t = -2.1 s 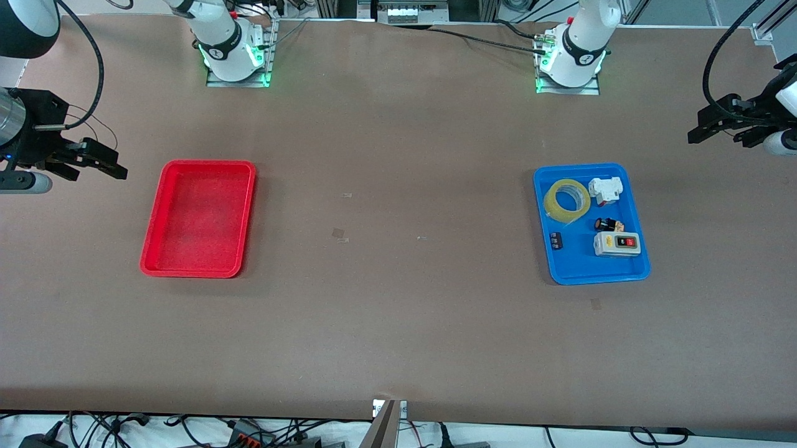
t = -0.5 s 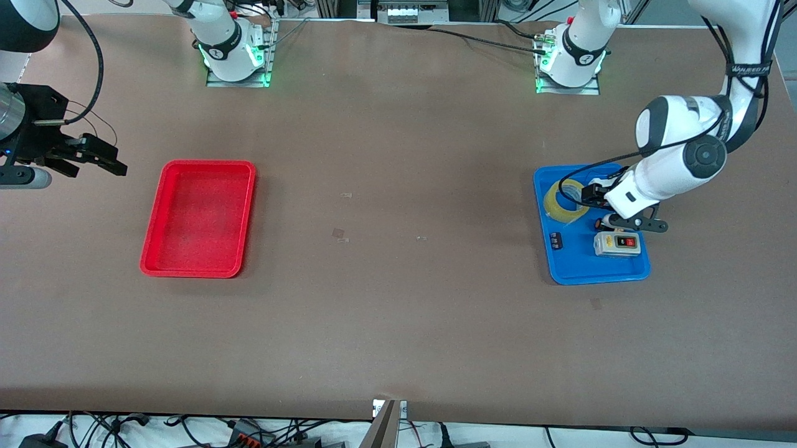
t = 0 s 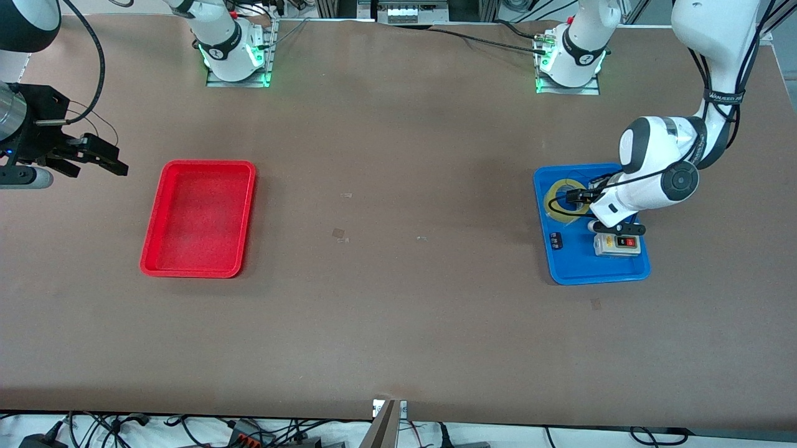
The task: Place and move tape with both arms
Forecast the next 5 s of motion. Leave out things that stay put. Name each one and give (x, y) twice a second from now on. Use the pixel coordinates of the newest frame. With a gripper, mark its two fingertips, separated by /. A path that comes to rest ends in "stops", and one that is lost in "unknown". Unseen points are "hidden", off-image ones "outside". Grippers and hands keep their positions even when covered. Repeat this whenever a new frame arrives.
yellow tape roll: (567, 200) (563, 200) (562, 202) (496, 217) (409, 233) (383, 225) stops
robot's left gripper: (570, 199)/(602, 202) (575, 196)/(586, 196) (591, 200)/(599, 200) (506, 214)/(513, 212) (418, 224)/(424, 221) (392, 218)/(404, 213) (430, 231)/(461, 212) (540, 231)/(576, 213) (623, 198)/(665, 191) (662, 160)/(710, 163) (687, 139)/(740, 145)
robot's right gripper: (70, 169)/(118, 169) (71, 169)/(119, 169) (71, 169)/(119, 169) (72, 169)/(120, 169) (72, 169)/(120, 169) (73, 170)/(121, 170) (80, 182)/(127, 181) (85, 181)/(131, 181) (210, 204)/(245, 197) (312, 212)/(347, 206) (336, 229)/(370, 226)

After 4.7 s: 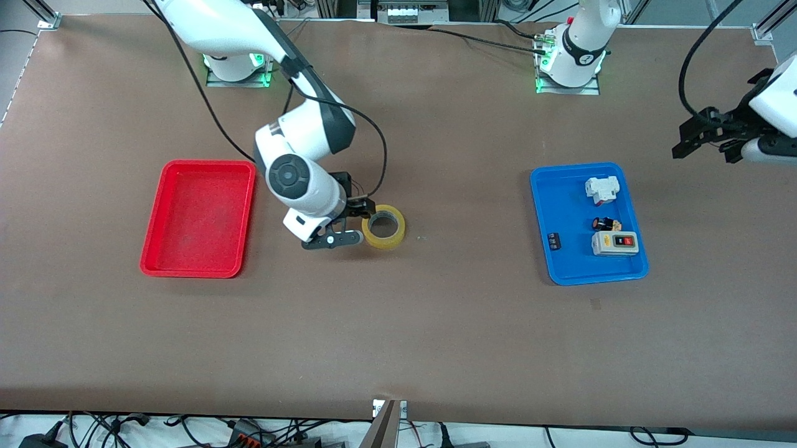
yellow tape roll: (384, 227) (384, 227) (384, 227) (382, 227) (378, 227) (306, 234) (235, 227) (203, 222) (209, 219) stops
robot's left gripper: (678, 152)/(730, 157) (692, 140)/(745, 145) (693, 137)/(746, 141) (698, 141)/(751, 145) (697, 145)/(750, 148) stops
robot's right gripper: (330, 218)/(365, 213) (338, 230)/(371, 229) (348, 224)/(380, 224) (357, 221)/(377, 221) (357, 226)/(366, 226) (282, 230)/(292, 232) (173, 224)/(183, 226) (188, 219)/(196, 221) (184, 215)/(193, 217) (182, 209)/(196, 211) (147, 208)/(180, 212)

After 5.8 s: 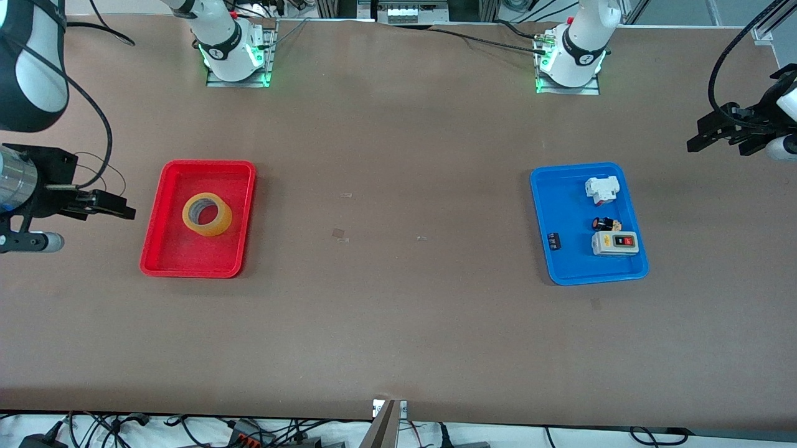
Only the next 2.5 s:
robot's right gripper: (80, 212)/(126, 214) (68, 205)/(115, 206) (67, 203)/(115, 203) (78, 187)/(124, 188) (72, 180)/(119, 180) (72, 171)/(120, 171)

